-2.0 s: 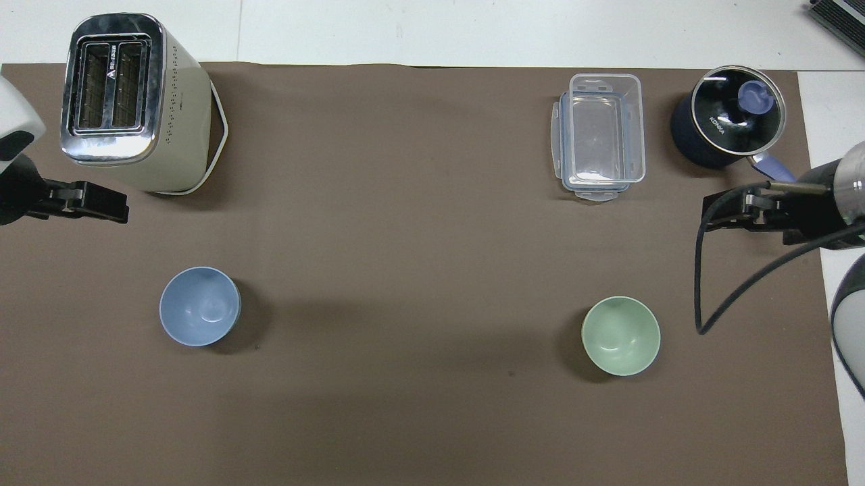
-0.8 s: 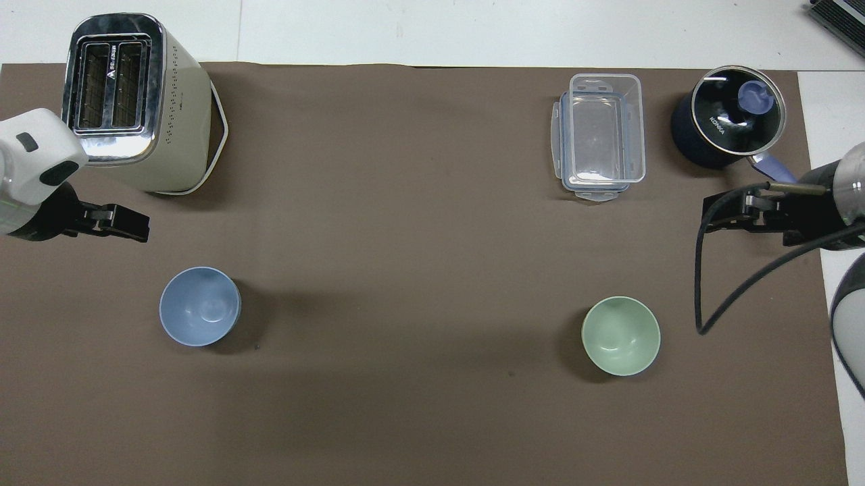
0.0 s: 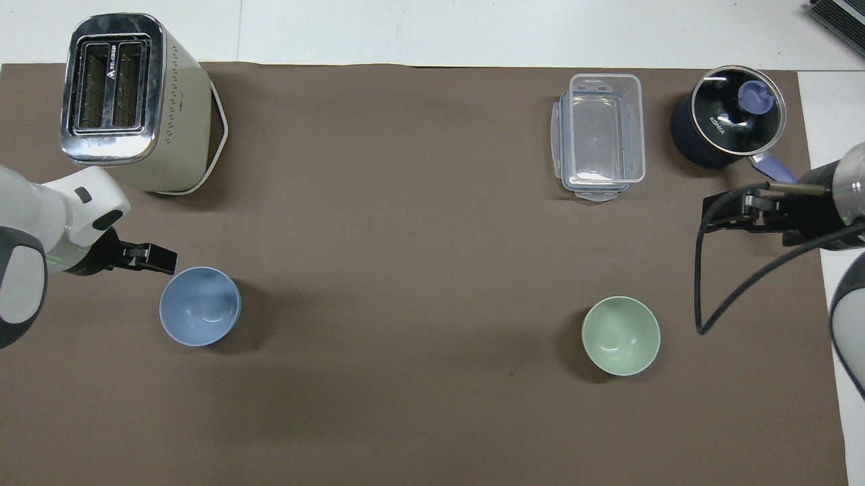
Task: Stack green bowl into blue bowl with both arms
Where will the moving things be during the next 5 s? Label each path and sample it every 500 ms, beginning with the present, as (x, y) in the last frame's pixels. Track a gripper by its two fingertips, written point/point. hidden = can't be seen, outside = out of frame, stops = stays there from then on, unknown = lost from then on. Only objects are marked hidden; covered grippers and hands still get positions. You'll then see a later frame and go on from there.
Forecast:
blue bowl: (200, 306) (200, 306) (200, 306) (212, 306) (205, 303) (189, 282) (188, 264) (260, 274) (371, 301) (396, 326) (406, 339)
robot's left gripper: (170, 268)/(113, 265) (191, 294)/(138, 292) (204, 311)/(156, 310) (194, 315)/(181, 314) (178, 307)/(173, 307) (161, 285)/(156, 285) (160, 264)/(154, 264) (231, 274)/(226, 274) (336, 301)/(331, 300) (365, 322)/(360, 322) (387, 340)/(368, 338)
robot's right gripper: (783, 237)/(705, 225) (784, 237)/(706, 225) (784, 238)/(706, 226) (784, 238)/(706, 226) (785, 238)/(707, 226) (785, 238)/(707, 226) (784, 238)/(707, 226) (784, 238)/(707, 226) (785, 238)/(707, 228) (768, 251)/(696, 241) (742, 280)/(678, 272)

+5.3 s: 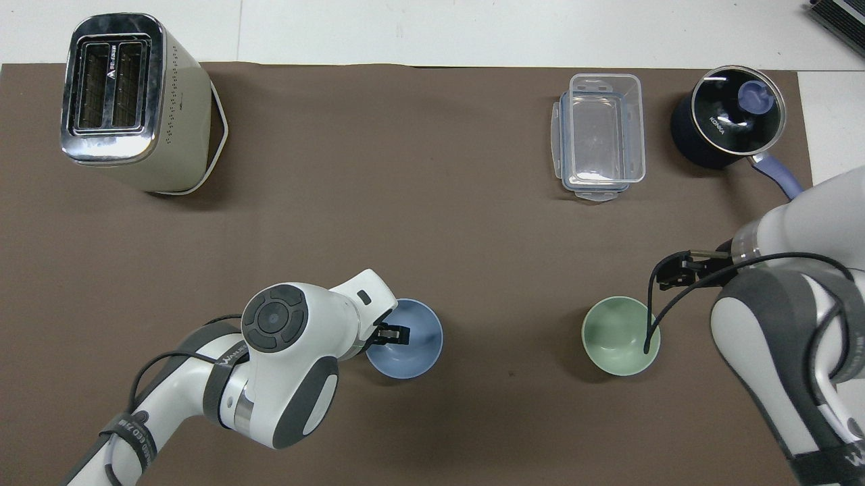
green bowl: (620, 336) (620, 336) (620, 336) (620, 336) (610, 338) (577, 343) (482, 351) (426, 356) (412, 352) (406, 350) (402, 341)
robot's left gripper: (396, 335)/(356, 332) (367, 298)/(314, 299) (279, 238)/(218, 241) (161, 211)/(95, 209) (143, 208)/(73, 202) (132, 221)/(61, 216) (129, 216)/(58, 211) stops
robot's right gripper: (721, 293)/(663, 285) (698, 317)/(645, 315) (682, 328)/(637, 328) (671, 336)/(638, 337) (651, 339)/(648, 340) (619, 341)/(617, 341) (521, 352)/(518, 352) (466, 363)/(464, 363) (455, 358)/(452, 358) (449, 358)/(447, 358) (444, 347)/(441, 347)

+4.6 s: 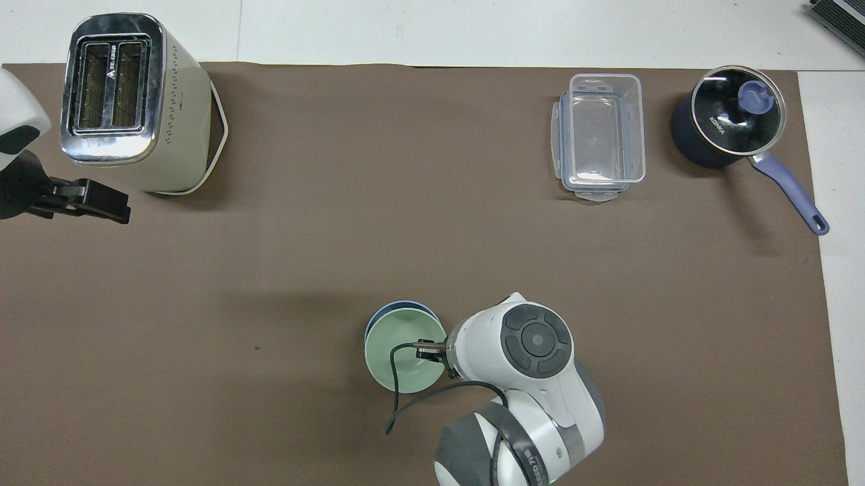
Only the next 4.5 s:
robot's right gripper: (449, 357)/(446, 356) (444, 347)/(441, 347) (444, 347)/(441, 347) (447, 350)/(431, 347) (488, 336)/(442, 328) (616, 278)/(559, 268) (742, 239)/(675, 229) (818, 223)/(737, 216) (818, 221)/(738, 214) (817, 230)/(736, 223)

